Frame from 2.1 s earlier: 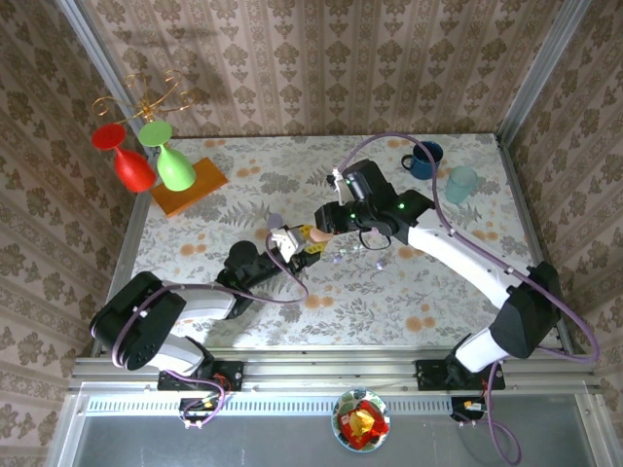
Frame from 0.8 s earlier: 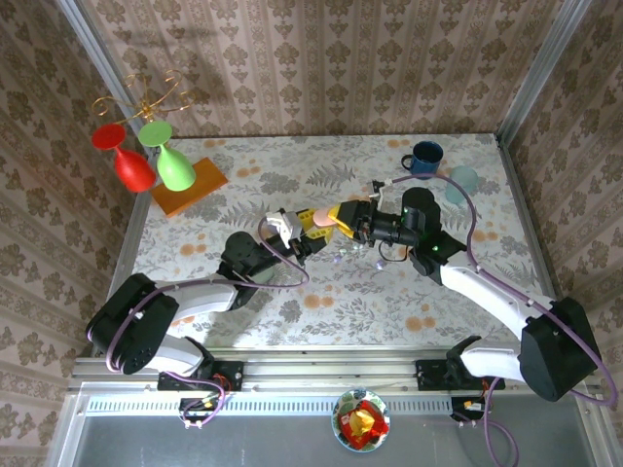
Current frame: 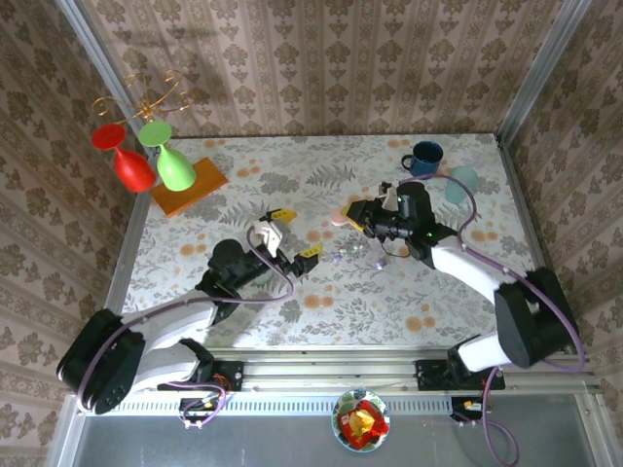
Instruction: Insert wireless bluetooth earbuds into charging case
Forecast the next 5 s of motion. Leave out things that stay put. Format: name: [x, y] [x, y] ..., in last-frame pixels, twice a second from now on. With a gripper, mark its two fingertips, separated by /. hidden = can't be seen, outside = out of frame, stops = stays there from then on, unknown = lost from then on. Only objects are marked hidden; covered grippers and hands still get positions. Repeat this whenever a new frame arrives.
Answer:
pink earbud charging case: [341, 216] [332, 219] [332, 225] stops
mint green earbud charging case: [262, 275] [262, 275] hidden hidden hidden hidden hidden [314, 243] [316, 244] [319, 243] [326, 234]
robot's left gripper: [296, 215]/[320, 243] [276, 229]/[302, 254] [259, 255]/[281, 281] [248, 267]/[265, 286] [252, 275]/[262, 285] [264, 266]/[271, 275] [297, 250]/[304, 261] [302, 248]/[309, 260] [306, 249]/[312, 261] [305, 253]/[311, 264] [294, 226]/[319, 255]
robot's right gripper: [345, 211]/[349, 215] [333, 214]/[338, 218] [331, 214]/[343, 222] [334, 206]/[348, 213] [337, 209]/[350, 216] [341, 216]/[354, 222] [333, 239]/[345, 245] [319, 246]/[330, 249] [316, 246]/[326, 249] [317, 251]/[321, 253] [337, 233]/[339, 235]

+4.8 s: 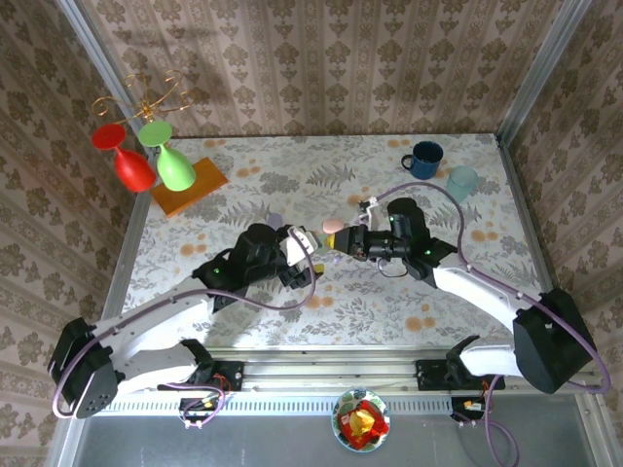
mint green earbud charging case: [322, 241] [331, 224] [329, 211] [329, 207] [327, 209] [327, 210] [327, 213] [323, 221] stops
robot's left gripper: [302, 237]/[319, 265] [291, 218]/[318, 245] [297, 204]/[323, 234] [313, 202]/[330, 230] [321, 203]/[331, 223] [323, 207]/[329, 219] [320, 211]/[325, 222] [316, 220]/[321, 232] stops
robot's right gripper: [328, 241]/[332, 243] [340, 222]/[340, 226] [340, 209]/[339, 213] [340, 205]/[338, 210] [338, 207]/[336, 212] [337, 208]/[335, 213] [345, 205]/[344, 216] [338, 236]/[352, 218] [334, 227]/[351, 204] stops

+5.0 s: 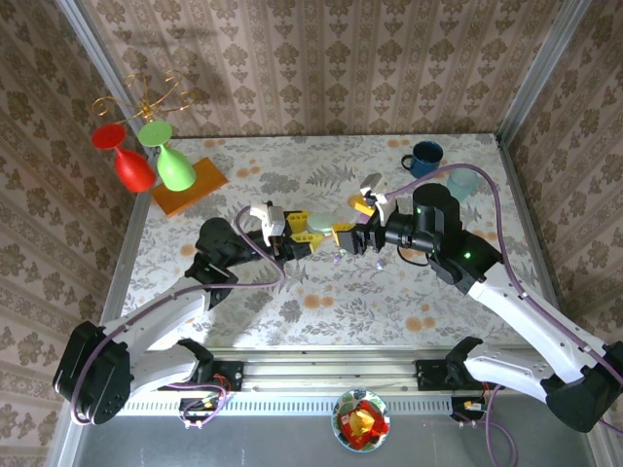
robot's left gripper: [318, 222]/[321, 234] [319, 225]/[322, 236] [319, 225]/[322, 235] [319, 228]/[322, 239] [318, 227]/[321, 238] [318, 226]/[321, 238] [320, 233]/[322, 244] [321, 236]/[322, 247] [321, 233]/[323, 245] [321, 223]/[325, 247] [323, 222]/[326, 248]
robot's right gripper: [334, 225]/[352, 201] [330, 230]/[346, 205] [329, 229]/[346, 204] [332, 217]/[352, 193] [331, 210]/[350, 190] [328, 217]/[344, 197] [328, 218]/[337, 203] [327, 223]/[330, 215] [329, 217]/[330, 215] [333, 210]/[334, 208] [330, 211]/[331, 209]

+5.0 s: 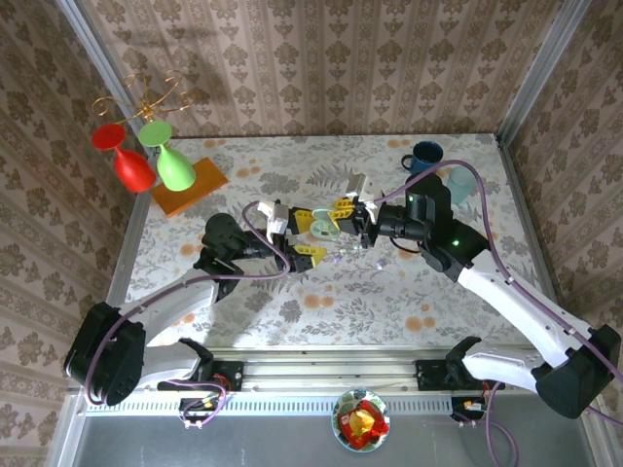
mint green earbud charging case: [325, 225] [324, 226] [322, 228] [322, 227] [320, 227] [318, 227] [316, 227] stops
robot's left gripper: [324, 222]/[326, 248] [324, 225]/[326, 246] [323, 227]/[324, 243] [322, 229]/[323, 241] [322, 228]/[323, 240] [317, 227]/[318, 239] stops
robot's right gripper: [330, 211]/[331, 209] [329, 212]/[330, 210] [327, 214]/[327, 212] [326, 215]/[327, 212] [331, 218]/[344, 192] [369, 215]/[387, 206] [358, 230]/[376, 231] [351, 236]/[367, 238] [349, 239]/[364, 241] [347, 249]/[362, 251] [350, 244]/[363, 245]

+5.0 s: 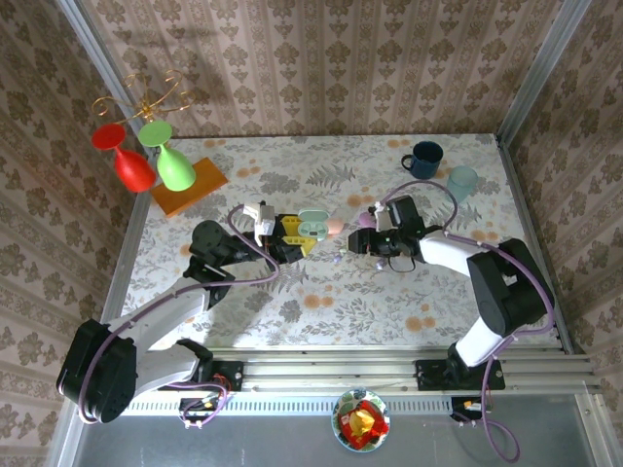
mint green earbud: hidden [357, 247] [355, 249] [357, 251] [363, 250] [373, 246] hidden hidden hidden hidden [317, 222]
robot's left gripper: [312, 226]/[314, 237] [312, 226]/[315, 237] [314, 226]/[316, 238] [314, 226]/[315, 238] [311, 221]/[315, 232] [308, 214]/[314, 224] [313, 216]/[319, 227] stops
robot's right gripper: [350, 244]/[363, 245] [352, 238]/[362, 240] [352, 241]/[360, 243] [353, 245]/[357, 246] [360, 244]/[365, 245] [379, 235]/[383, 236] [372, 226]/[377, 226] [331, 214]/[336, 213] [317, 214]/[322, 213] [313, 218]/[320, 216] [320, 218]/[332, 214]

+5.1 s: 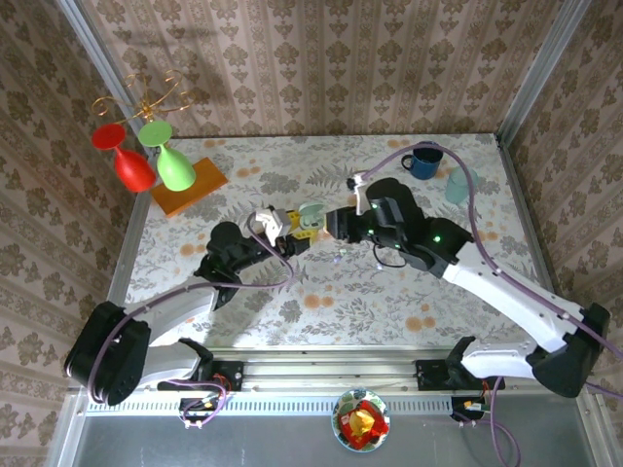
mint green earbud charging case: [312, 217] [306, 220] [301, 222] [297, 223] [293, 224] [273, 217] [257, 211] [256, 210] [259, 211] [268, 214] [277, 217]
mint green earbud: [317, 222] [311, 225] [306, 227] [302, 227] [298, 227] [279, 219] [264, 213] [263, 212] [266, 213] [275, 216] [283, 220]
robot's left gripper: [309, 218]/[315, 229] [299, 220]/[306, 230] [299, 224]/[306, 234] [297, 224]/[304, 234] [289, 224]/[296, 234] [262, 216]/[271, 223] [254, 214]/[264, 221] [255, 214]/[264, 221] [255, 214]/[264, 221] [256, 215]/[265, 221] [271, 220]/[279, 227]
robot's right gripper: [329, 215]/[342, 211] [360, 223]/[374, 224] [344, 247]/[356, 250] [336, 242]/[345, 244] [335, 240]/[345, 241] [337, 242]/[349, 235] [340, 248]/[350, 239] [340, 249]/[349, 240] [342, 248]/[348, 242] [343, 247]/[347, 243] [344, 236]/[350, 233]

